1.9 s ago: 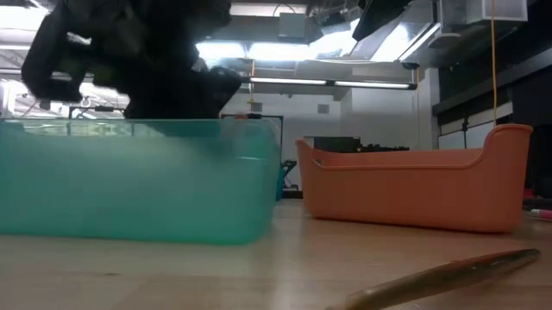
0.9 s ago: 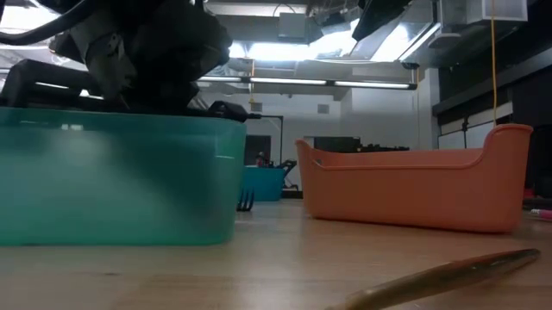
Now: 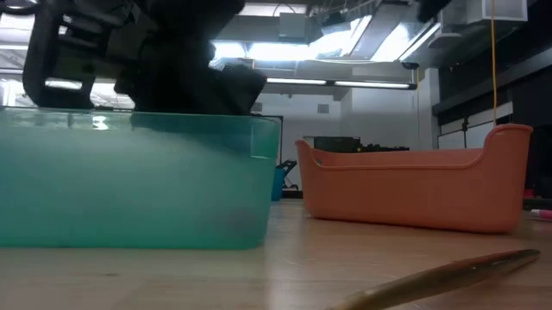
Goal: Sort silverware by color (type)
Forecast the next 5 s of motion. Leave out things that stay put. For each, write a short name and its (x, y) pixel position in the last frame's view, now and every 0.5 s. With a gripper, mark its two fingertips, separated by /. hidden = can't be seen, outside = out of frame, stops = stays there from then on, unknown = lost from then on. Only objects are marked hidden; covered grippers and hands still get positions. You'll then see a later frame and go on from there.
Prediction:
robot's left gripper: (261, 149)/(248, 150) (262, 114)/(251, 114) (263, 115)/(252, 116) (262, 115)/(252, 116) (262, 116)/(252, 116) (262, 116)/(252, 116) (262, 116)/(252, 116) (266, 114)/(256, 115) (267, 113)/(258, 114) (274, 104)/(264, 104) (290, 50)/(287, 51)
robot's right gripper: (435, 11)/(424, 21) (546, 9)/(522, 26) outside outside outside outside outside outside outside outside outside

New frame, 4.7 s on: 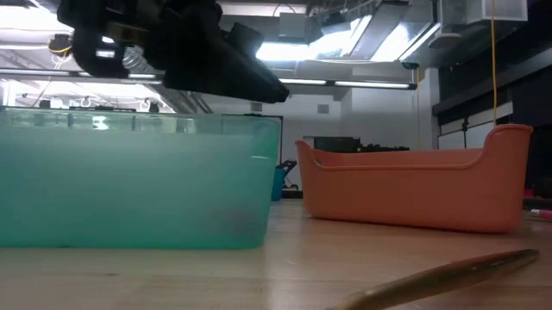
silver fork with orange handle: hidden hidden hidden (349, 4) (334, 5) (319, 5) (309, 5) (303, 4) (302, 3) (300, 5) (260, 5)
robot's left gripper: (283, 94)/(276, 95) (292, 15)/(293, 14) outside outside outside outside outside outside outside outside outside

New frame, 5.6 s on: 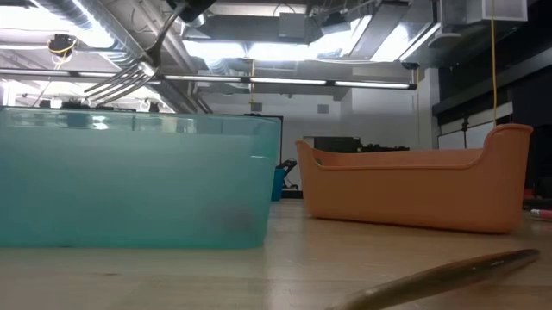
translucent teal bin: (131, 179) (126, 179) (120, 178) stops
silver fork with orange handle: (175, 15) (166, 68) (157, 120) (159, 145) (163, 162) (166, 174) stops
robot's left gripper: (197, 2)/(196, 1) (169, 80)/(168, 80) (159, 136)/(157, 136) (160, 166)/(159, 166) (167, 166)/(156, 165) (171, 162)/(155, 161) (189, 75)/(173, 69) outside outside outside outside
robot's right gripper: outside outside outside outside outside outside outside outside outside (455, 2)/(390, 52) (455, 140)/(394, 150)

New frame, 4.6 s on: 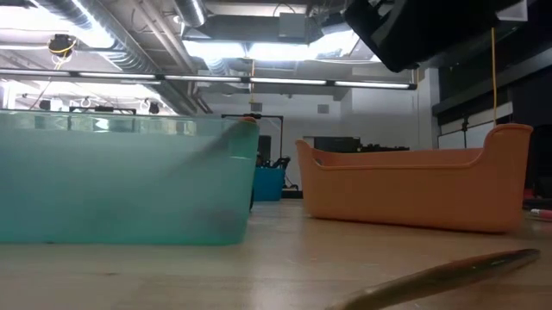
gold fork: (392, 292) (392, 292) (358, 293) (323, 294) (314, 294) (314, 113) (404, 20) (418, 44) (398, 93) (400, 115) (402, 150)
robot's right gripper: (456, 26)/(393, 68) (452, 183)/(392, 183) outside/(410, 308) outside outside (420, 179)/(418, 180) outside (391, 63)/(391, 63) (376, 98)/(377, 99) (381, 121)/(382, 121) (389, 155)/(389, 155)

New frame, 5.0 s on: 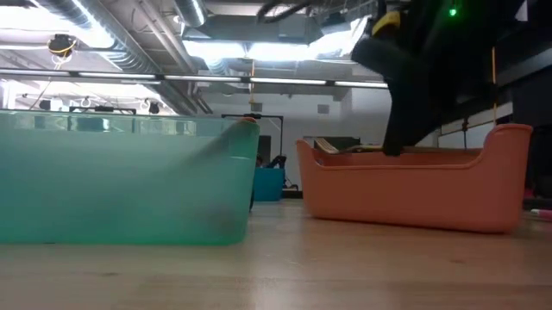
gold fork: (402, 150) (404, 167) (406, 168) (406, 182) (405, 188) stops
robot's right gripper: (389, 155)/(389, 155) (397, 175)/(398, 175) (400, 178)/(401, 177) (400, 183)/(413, 180) (411, 178)/(424, 175) (414, 174)/(426, 171) (399, 133)/(409, 131) (358, 63)/(367, 68) (313, 25)/(321, 39) stops

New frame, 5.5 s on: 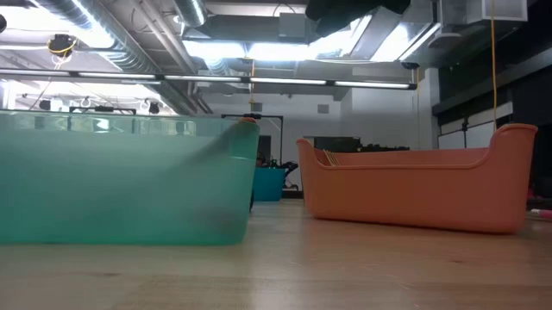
robot's left gripper: outside outside outside outside outside (85, 28)/(85, 27) outside outside outside outside outside
robot's right gripper: (312, 25)/(320, 38) (310, 24)/(319, 38) (310, 24)/(319, 38) (314, 23)/(322, 38) (314, 22)/(322, 38) (278, 4)/(289, 23) outside outside outside outside outside

